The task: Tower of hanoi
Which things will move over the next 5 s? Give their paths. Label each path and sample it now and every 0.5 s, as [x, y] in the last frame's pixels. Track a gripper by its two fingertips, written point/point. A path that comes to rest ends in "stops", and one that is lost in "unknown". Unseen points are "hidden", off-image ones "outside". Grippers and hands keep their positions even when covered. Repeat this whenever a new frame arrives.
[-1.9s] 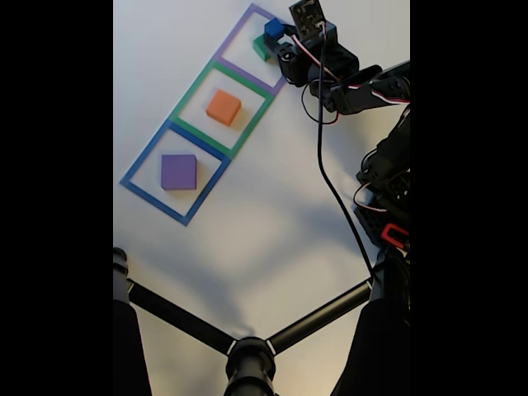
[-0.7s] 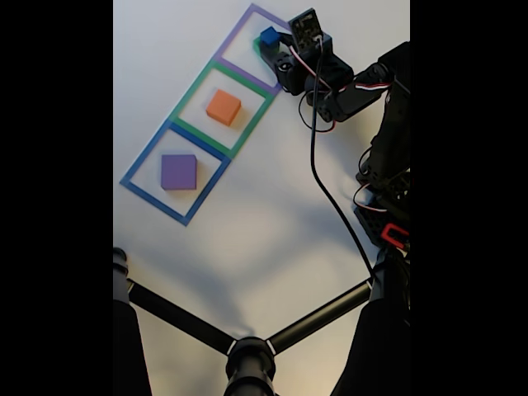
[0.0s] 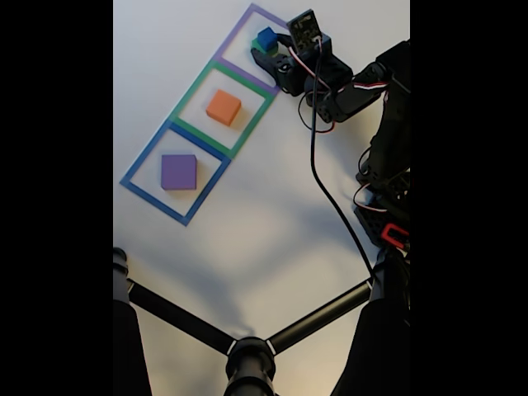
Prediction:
black robot gripper: [252, 50]/[276, 35] [245, 26]/[276, 10] [275, 8]/[302, 4] [280, 52]/[308, 25] [252, 104]/[293, 53] [235, 114]/[271, 65] [223, 123]/[255, 75] [218, 128]/[249, 80] [214, 133]/[243, 85] [212, 133]/[239, 88] [211, 133]/[236, 92]

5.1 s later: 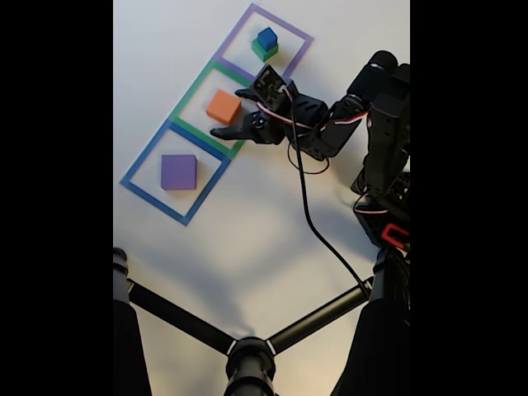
orange cube: [224, 107] [224, 104] [220, 101] [208, 90] [204, 85] [205, 113] [206, 140] [182, 152] [174, 153] [177, 162] [177, 164]
black robot gripper: [211, 132]/[236, 93] [213, 121]/[234, 92] [210, 115]/[229, 89] [199, 106]/[218, 78] [199, 105]/[217, 74] [201, 133]/[216, 100] [203, 160]/[215, 126] [176, 171]/[187, 136] [167, 172]/[179, 138] [172, 179]/[182, 145] [172, 181]/[181, 148]

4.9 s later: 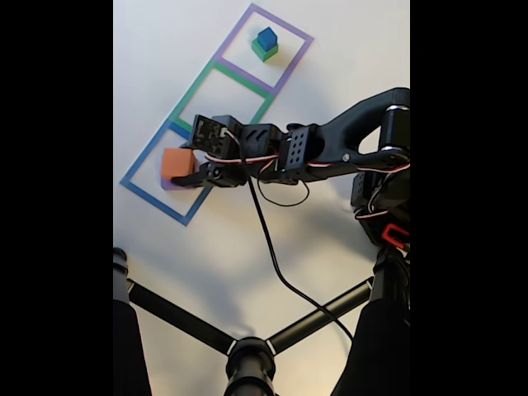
black robot gripper: [172, 181]/[182, 148] [172, 185]/[181, 152] [172, 188]/[180, 148] [164, 147]/[171, 116] [227, 66]/[238, 46] [308, 7]/[328, 0] [355, 2]/[376, 0] [314, 27]/[346, 12] [272, 51]/[316, 25] [254, 62]/[299, 32] [244, 63]/[288, 31]

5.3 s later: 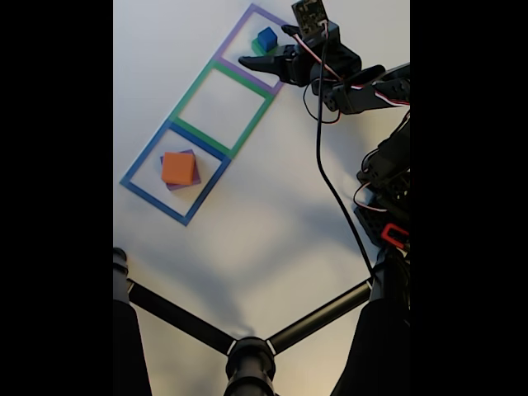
small blue cube: [267, 39] [267, 39] [267, 39] [263, 34] [257, 27] [259, 29] [272, 47] [273, 66] [250, 79] [231, 91] [228, 99]
black robot gripper: [239, 60]/[282, 28] [243, 56]/[280, 31] [247, 52]/[277, 33] [246, 44]/[271, 28] [245, 34]/[265, 21] [251, 36]/[268, 24] [265, 56]/[282, 41] [267, 77]/[284, 60] [244, 88]/[259, 72] [223, 99]/[237, 83] [220, 107]/[233, 91]

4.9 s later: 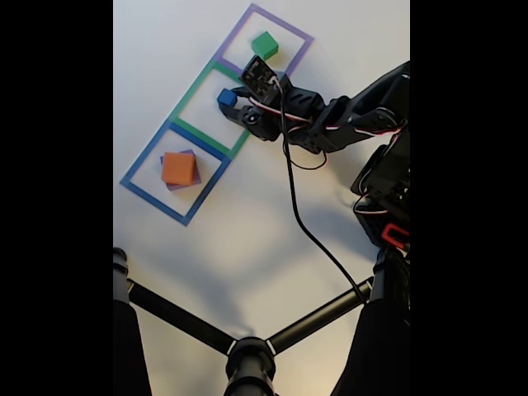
black robot gripper: [219, 106]/[233, 90] [223, 112]/[236, 97] [219, 119]/[235, 96] [199, 92]/[214, 69] [236, 66]/[260, 46] [273, 40]/[307, 23] [309, 14]/[353, 0] [274, 45]/[323, 5] [253, 64]/[294, 37] [246, 70]/[285, 43] [242, 67]/[280, 40]

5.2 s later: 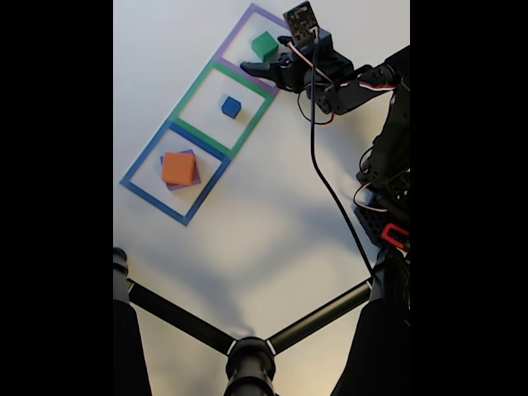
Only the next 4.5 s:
green cube: [265, 46] [265, 46] [264, 46] [261, 42] [252, 26] [246, 44] [244, 92] [216, 129] [193, 141] [184, 144]
black robot gripper: [241, 65]/[278, 39] [245, 63]/[277, 42] [249, 56]/[274, 40] [250, 50]/[271, 35] [242, 38]/[264, 18] [240, 60]/[260, 37] [241, 111]/[257, 82] [213, 147]/[225, 116] [188, 157]/[200, 126] [179, 159]/[191, 130]

